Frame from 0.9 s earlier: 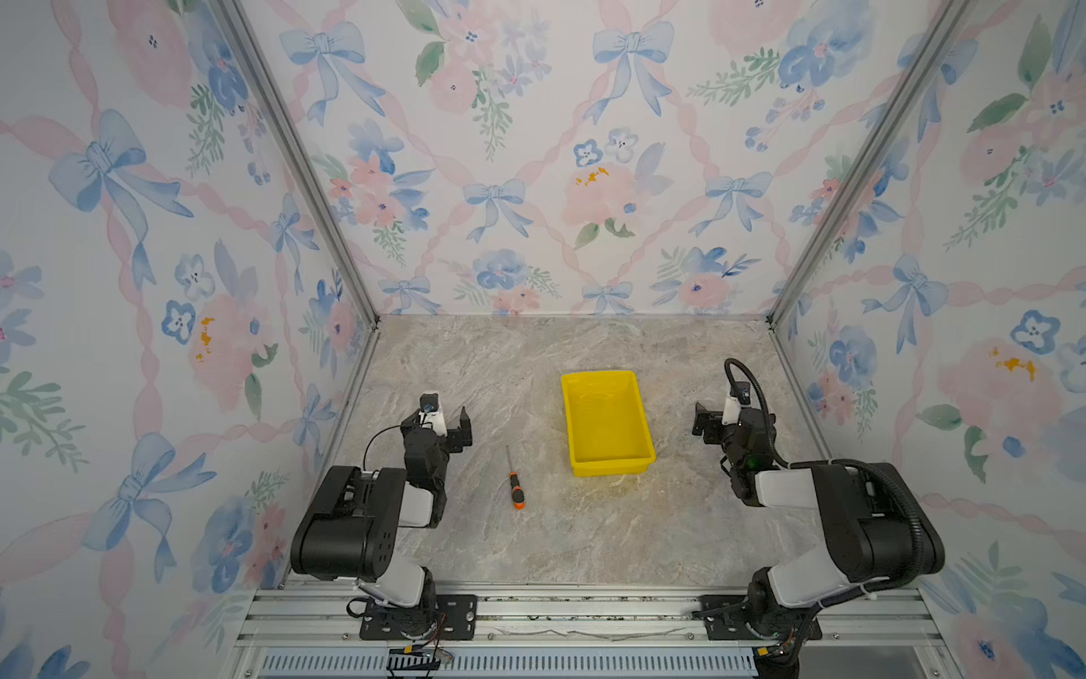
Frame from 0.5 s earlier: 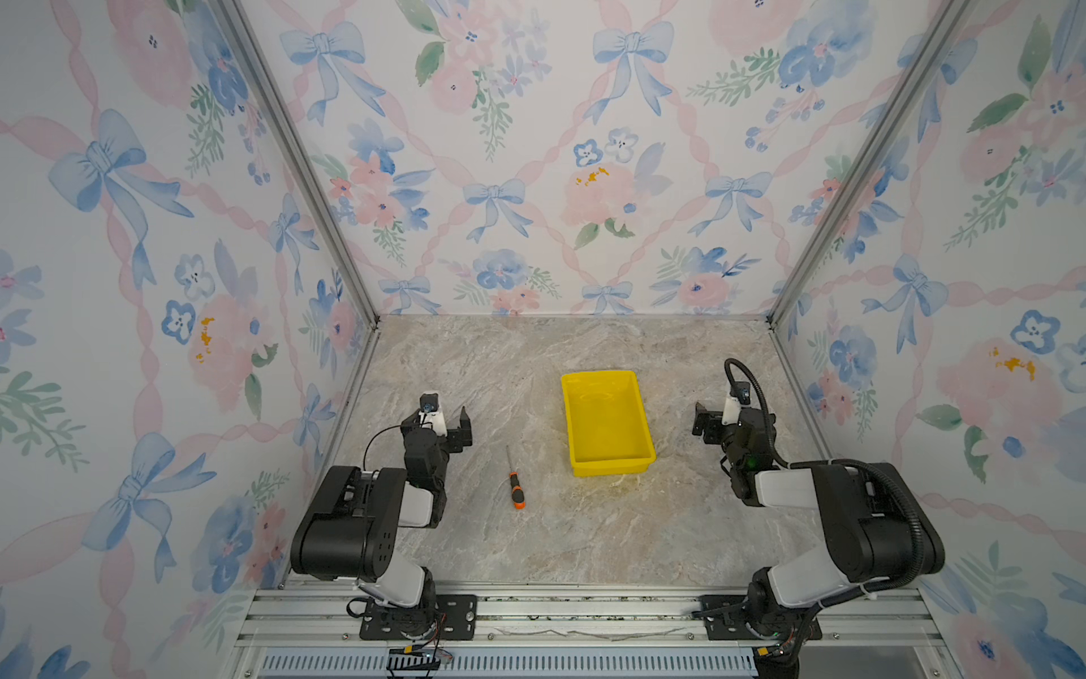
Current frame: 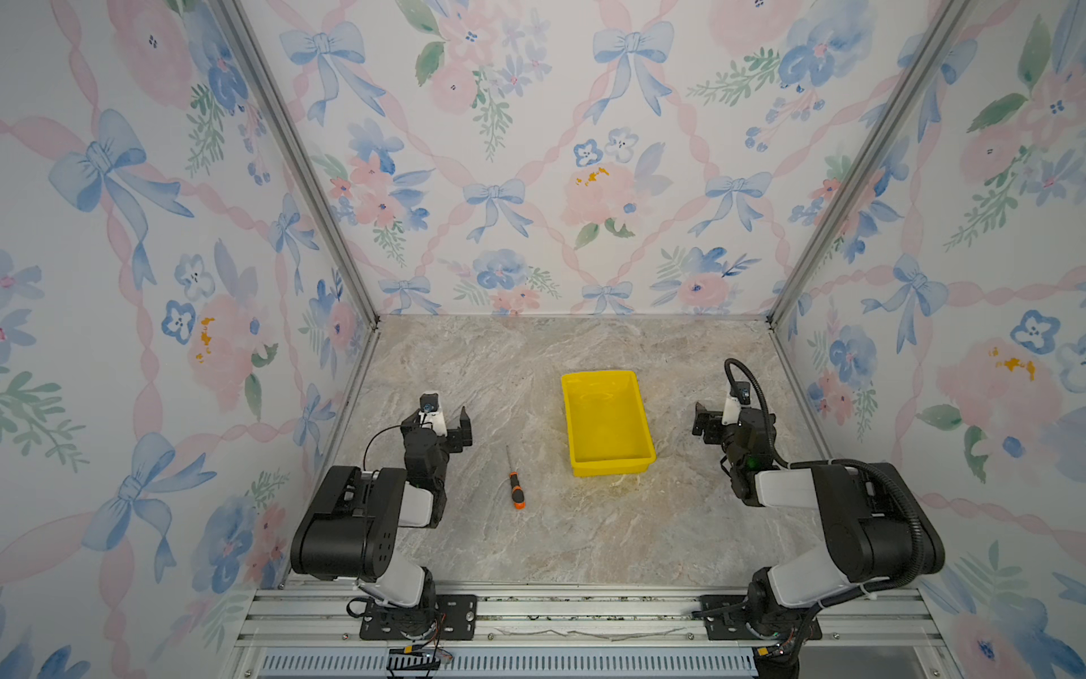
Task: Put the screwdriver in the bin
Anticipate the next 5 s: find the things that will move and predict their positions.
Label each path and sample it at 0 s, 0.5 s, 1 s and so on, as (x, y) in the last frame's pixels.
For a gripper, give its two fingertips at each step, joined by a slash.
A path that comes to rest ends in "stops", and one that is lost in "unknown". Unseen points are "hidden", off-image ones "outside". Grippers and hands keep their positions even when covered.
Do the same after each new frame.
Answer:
orange and black screwdriver: (514, 482) (514, 482) (514, 482) (514, 482) (514, 482) (514, 482) (514, 482) (516, 482) (519, 475) hidden (604, 416)
left gripper: (423, 407)/(463, 407) (415, 404)/(458, 404) (411, 406)/(456, 405) (425, 395)/(470, 392) (467, 407)/(502, 410) (501, 452)/(528, 457) (504, 482)/(529, 483) (512, 487)/(527, 487) (523, 470)/(535, 470) (551, 418)/(563, 418) (592, 418)/(604, 418)
right gripper: (697, 402)/(735, 404) (701, 401)/(741, 403) (703, 403)/(743, 404) (705, 388)/(745, 390) (672, 381)/(708, 383) (632, 391)/(663, 390) (625, 394)/(657, 392) (626, 394)/(657, 392) (632, 389)/(662, 387) (643, 380)/(675, 380) (662, 374)/(695, 376)

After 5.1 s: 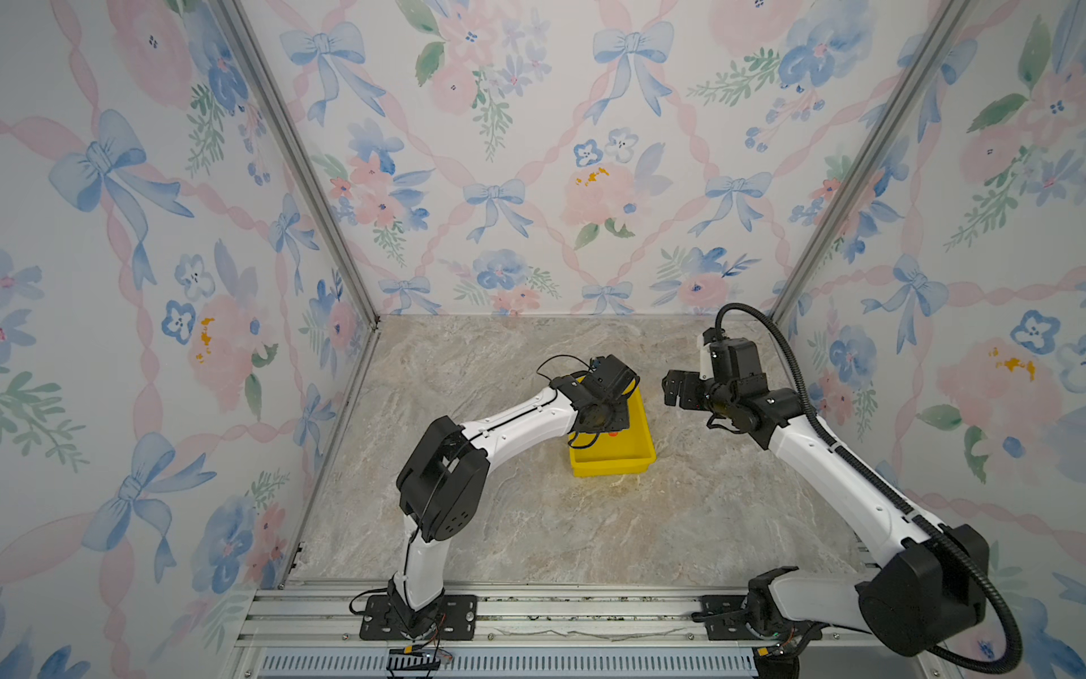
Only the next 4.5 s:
left gripper: (601, 421)/(613, 421) (602, 433)/(614, 433) (602, 438)/(614, 438) (598, 435)/(619, 435) (596, 428)/(622, 428) (552, 412)/(579, 414) (459, 424)/(495, 424) (408, 443)/(452, 437) (400, 438)/(447, 430) (409, 418)/(455, 411)
right gripper: (667, 373)/(699, 375) (669, 375)/(703, 377) (672, 375)/(706, 377) (674, 373)/(708, 375) (680, 372)/(714, 374) (719, 387)/(752, 391) (750, 431)/(784, 437) (740, 444)/(779, 449) (724, 430)/(764, 434) (713, 407)/(752, 411)

